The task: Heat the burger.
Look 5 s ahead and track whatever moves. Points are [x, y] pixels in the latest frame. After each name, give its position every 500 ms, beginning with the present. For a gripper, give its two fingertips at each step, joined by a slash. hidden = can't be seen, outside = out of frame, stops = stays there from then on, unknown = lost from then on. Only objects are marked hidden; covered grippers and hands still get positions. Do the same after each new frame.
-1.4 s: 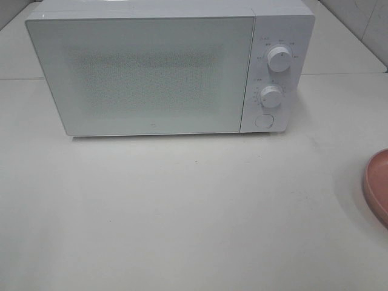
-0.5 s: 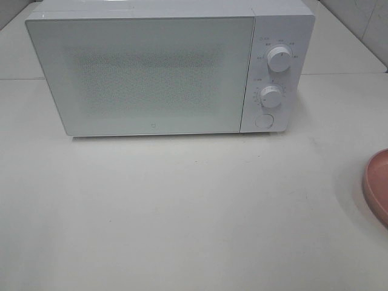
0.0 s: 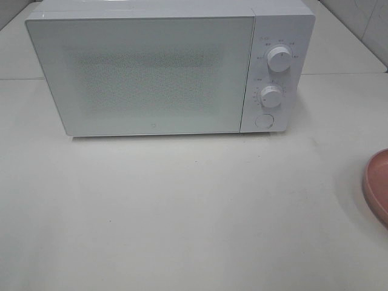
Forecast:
black robot gripper: outside outside outside [369, 76]/[373, 66] [350, 93]/[355, 83] [314, 100]/[319, 90] [287, 120]/[292, 112] [284, 142]/[287, 137] [281, 144]/[281, 139] [281, 132]/[281, 127] [274, 127]/[274, 122]

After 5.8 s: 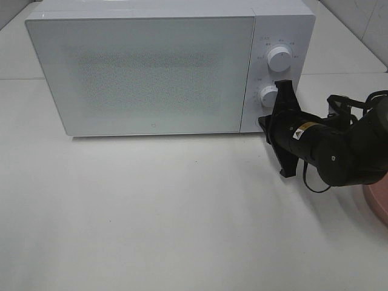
white microwave door: [147, 78] [147, 78] [147, 78] [147, 78] [138, 95] [116, 125] [95, 141] stops
black robot gripper: [259, 122]/[259, 118] [261, 122]/[261, 117] [262, 121]/[262, 117] [261, 121]/[261, 117] [260, 122]/[260, 117] [260, 122]/[260, 118] [260, 122]/[260, 118] [263, 131]/[263, 127] [267, 136]/[266, 132] [279, 170]/[277, 166] [323, 175]/[323, 170]

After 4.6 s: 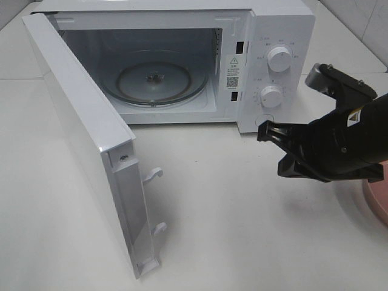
black robot gripper: [281, 174]/[279, 170] [333, 175]/[335, 170] [364, 173]/[369, 167] [361, 176]/[383, 163] [352, 189]/[385, 169] [345, 198]/[384, 175] [342, 205]/[384, 183] [349, 208]/[381, 191] [363, 205]/[373, 198] [367, 208]/[376, 201] [367, 210]/[375, 202]

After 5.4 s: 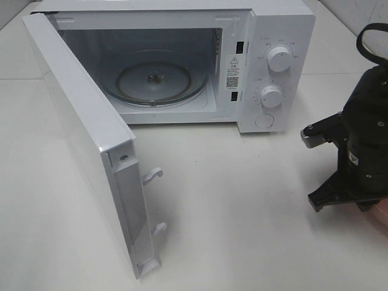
pink plate: [387, 191] [387, 176] hidden [384, 170] [353, 157] [321, 145] [289, 133] [253, 126] [230, 121] [215, 125] [192, 131]
burger: hidden hidden hidden hidden hidden hidden [294, 104] [249, 95] [221, 90] [205, 95] [183, 101]
black robot gripper: [364, 210]/[372, 202] [365, 194]/[372, 186] [369, 184]/[373, 175] [350, 194]/[353, 185] [335, 187]/[337, 178] [319, 180]/[320, 170] [301, 172]/[303, 162] [278, 161]/[279, 151] [266, 152]/[267, 143] [256, 154]/[257, 145] [233, 158]/[234, 149]

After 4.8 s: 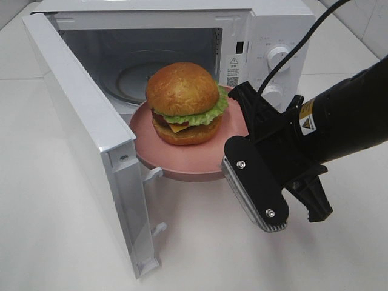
pink plate: [195, 133] [188, 126] [182, 120] [175, 113] [166, 105] [159, 96] [154, 89] [153, 85] stops
burger: [185, 103] [181, 98] [176, 94] [172, 89] [164, 81] [159, 73] [153, 67] [152, 63] stops
black robot gripper: [238, 161]/[239, 152] [227, 153]/[228, 144] [216, 144]/[217, 136] [206, 136]/[206, 128] [195, 127]/[196, 119] [186, 117]/[187, 110] [177, 111]/[178, 103] [171, 109]/[173, 101] [169, 113]/[172, 94] [178, 124]/[181, 96] [199, 146]/[202, 115]

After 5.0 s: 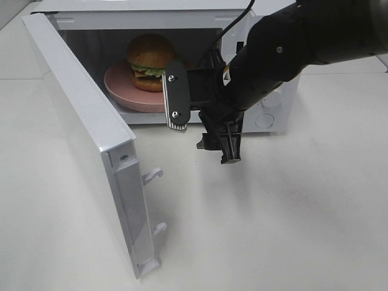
black robot gripper: [199, 146]/[202, 115] [223, 133]/[241, 109] [281, 168]/[287, 133] [333, 199]/[348, 154] outside outside outside outside outside outside outside

